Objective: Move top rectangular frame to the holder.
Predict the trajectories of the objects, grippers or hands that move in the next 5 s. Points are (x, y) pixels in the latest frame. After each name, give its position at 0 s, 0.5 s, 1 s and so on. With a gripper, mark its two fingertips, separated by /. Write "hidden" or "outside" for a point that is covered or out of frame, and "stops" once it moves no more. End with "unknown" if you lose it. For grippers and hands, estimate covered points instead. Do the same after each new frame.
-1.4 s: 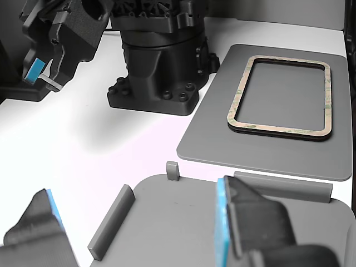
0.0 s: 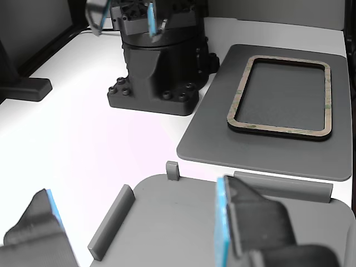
tan rectangular frame: (285, 93) (285, 93) (285, 93) (285, 93) (285, 93) (285, 93) (285, 93) (285, 93) (288, 88) (291, 84) (298, 65)
left gripper: (97, 34)/(154, 41) (177, 68)/(213, 64) (257, 102)/(272, 87) (304, 125)/(307, 104) (301, 130)/(305, 110) (300, 134)/(304, 115) (299, 139)/(303, 119) (296, 138)/(298, 130) (297, 132)/(299, 124) (297, 125)/(299, 118) (274, 94)/(284, 91)

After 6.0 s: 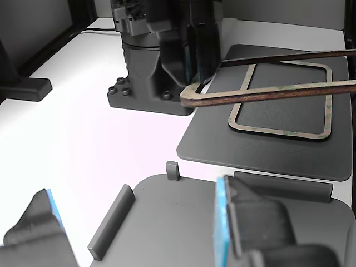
tan rectangular frame: (300, 72) (267, 158) (243, 211) (236, 225) (233, 229) (231, 232) (231, 234) (230, 237) stops
left gripper: (191, 87)/(204, 83) (121, 167)/(136, 169) (100, 215)/(116, 219) (95, 227)/(112, 232) (95, 231)/(111, 235) (95, 233)/(111, 237) (90, 232)/(112, 238) (83, 230)/(114, 239) (58, 187)/(84, 197) (22, 117)/(32, 126) (7, 77)/(14, 85)

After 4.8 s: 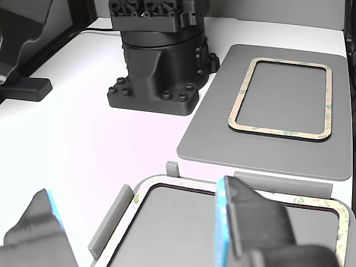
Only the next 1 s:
left gripper: (0, 75)/(1, 83) (17, 79)/(33, 88) (30, 82)/(58, 91)

